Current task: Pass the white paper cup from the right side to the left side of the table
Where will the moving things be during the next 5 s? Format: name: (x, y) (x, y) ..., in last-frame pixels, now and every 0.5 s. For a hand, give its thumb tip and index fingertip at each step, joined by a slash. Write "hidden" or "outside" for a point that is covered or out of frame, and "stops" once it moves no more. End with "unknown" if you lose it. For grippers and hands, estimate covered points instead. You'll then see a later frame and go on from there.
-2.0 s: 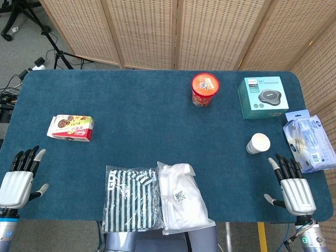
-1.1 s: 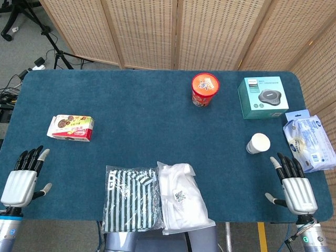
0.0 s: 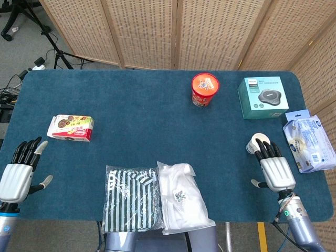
white paper cup: (258, 143) (258, 143) (258, 143) (258, 143) (258, 143) (258, 144) (257, 145) (253, 145) (247, 144) (230, 140) (197, 134)
left robot hand: (51, 176)/(47, 141) (53, 177)/(50, 143) (54, 178)/(51, 144) (55, 179)/(52, 144) (55, 180)/(52, 145) (55, 180)/(52, 146) (54, 181)/(52, 146) (54, 181)/(52, 146) (54, 181)/(51, 146) (54, 182)/(51, 147) (54, 184)/(51, 149)
right robot hand: (252, 181)/(251, 145) (250, 168)/(248, 132) (255, 161)/(253, 126) (254, 159)/(253, 124) (255, 158)/(255, 126) (256, 157)/(257, 131) (255, 156)/(256, 133) (252, 155)/(253, 132) (246, 154)/(246, 131) (229, 150)/(226, 127) (197, 145)/(188, 122)

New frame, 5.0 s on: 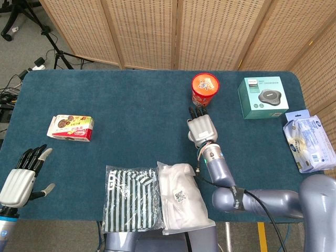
white paper cup: (197, 134) hidden hidden (156, 138) stops
left robot hand: (54, 184)/(51, 149) (50, 183)/(48, 147) (49, 183)/(45, 146) (50, 183)/(47, 147) (48, 182)/(45, 146) (53, 182)/(49, 146) (68, 175)/(68, 140) (97, 165)/(104, 130) (126, 158)/(137, 126) (142, 153)/(156, 122) (146, 152)/(160, 121)
right robot hand: (197, 145)/(188, 122) (164, 143)/(154, 125) (155, 148)/(146, 129) (156, 150)/(146, 124) (174, 149)/(164, 119) (222, 156)/(215, 119) (264, 179)/(269, 142) (272, 182)/(282, 147) (274, 183)/(285, 147) (275, 183)/(287, 147) (277, 183)/(290, 145)

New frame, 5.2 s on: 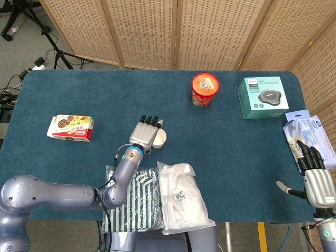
white paper cup: (156, 138) (156, 138) (155, 138) (151, 137) (123, 122) (90, 105) (67, 98) (65, 103) (69, 107) stops
left robot hand: (148, 152)/(162, 121) (149, 151)/(161, 125) (148, 150)/(157, 127) (144, 148)/(154, 125) (116, 134)/(123, 110) (84, 118)/(87, 93) (61, 110)/(62, 86) (59, 114)/(60, 91) (63, 117)/(64, 94) (64, 119)/(64, 90) (67, 113)/(66, 79)
right robot hand: (278, 183)/(291, 145) (278, 182)/(292, 144) (277, 182)/(291, 145) (277, 183)/(291, 145) (276, 183)/(289, 146) (275, 184)/(287, 147) (276, 182)/(287, 146) (275, 181)/(286, 145) (275, 180)/(286, 144) (274, 180)/(285, 144) (272, 181)/(282, 145)

